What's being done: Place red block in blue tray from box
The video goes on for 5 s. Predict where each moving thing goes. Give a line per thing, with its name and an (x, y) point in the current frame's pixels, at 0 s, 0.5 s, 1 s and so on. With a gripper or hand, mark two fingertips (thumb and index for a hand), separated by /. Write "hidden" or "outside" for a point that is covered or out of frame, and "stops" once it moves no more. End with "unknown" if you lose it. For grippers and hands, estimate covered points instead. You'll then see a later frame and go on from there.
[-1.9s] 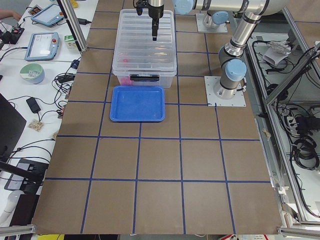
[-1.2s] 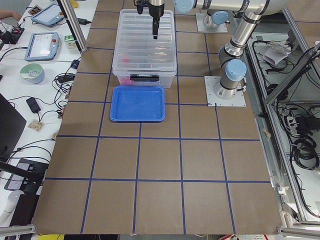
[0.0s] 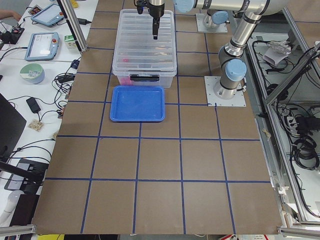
clear plastic box lid: (146, 40) (146, 35) (146, 30) (146, 25) stops
human hand: (22, 18)/(20, 22) (22, 18)/(20, 22) (22, 18)/(20, 22) (22, 18)/(20, 22) (22, 18)/(20, 22) (22, 18)/(20, 22) (22, 18)/(20, 22) (22, 18)/(20, 22) (22, 18)/(20, 22) (20, 13)/(22, 17) (19, 7)/(25, 11)
robot's left gripper: (155, 39)/(157, 29) (155, 40)/(157, 29) (155, 40)/(156, 30) (155, 40)/(156, 30) (155, 41)/(156, 31) (155, 41)/(156, 31) (153, 49)/(152, 39) (154, 60)/(149, 51) (156, 67)/(150, 58) (156, 70)/(150, 61) (157, 71)/(151, 63)
robot's right gripper: (149, 12)/(150, 6) (149, 12)/(150, 5) (148, 6)/outside (148, 1)/outside outside outside outside outside outside outside outside

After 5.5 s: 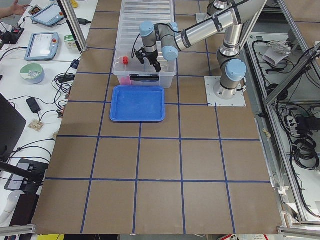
red block: hidden hidden hidden hidden hidden hidden hidden hidden (145, 68) (142, 81) (139, 94)
human hand: (17, 1)/(28, 5) (20, 13)/(22, 17) (22, 18)/(20, 22) stops
robot's left gripper: (158, 73)/(152, 65) (159, 75)/(153, 67) (160, 78)/(154, 70) (160, 79)/(155, 72) (160, 80)/(155, 73) (159, 80)/(155, 74) (157, 78)/(155, 75) (154, 72)/(152, 69) (148, 60)/(146, 57) (143, 76)/(143, 71) (141, 99)/(142, 95)

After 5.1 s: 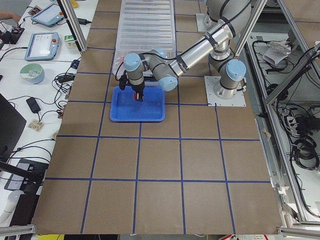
clear plastic box lid: (146, 23) (146, 23) (146, 23) (146, 23) (146, 23) (146, 23) (146, 23) (146, 23) (146, 23) (146, 27) (146, 34)
red block: (138, 97) (141, 103) (142, 106) stops
robot's left gripper: (141, 101)/(142, 96) (142, 106)/(143, 101) (141, 101)/(141, 89) (139, 64)/(140, 53) (145, 43)/(146, 34) (147, 37)/(149, 26) (151, 38)/(151, 27) stops
robot's right gripper: outside outside outside outside outside outside outside outside outside (149, 2)/outside (148, 8)/(149, 2)

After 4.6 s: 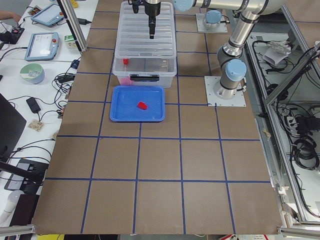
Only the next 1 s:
clear plastic box lid: (146, 28) (146, 35) (146, 38)

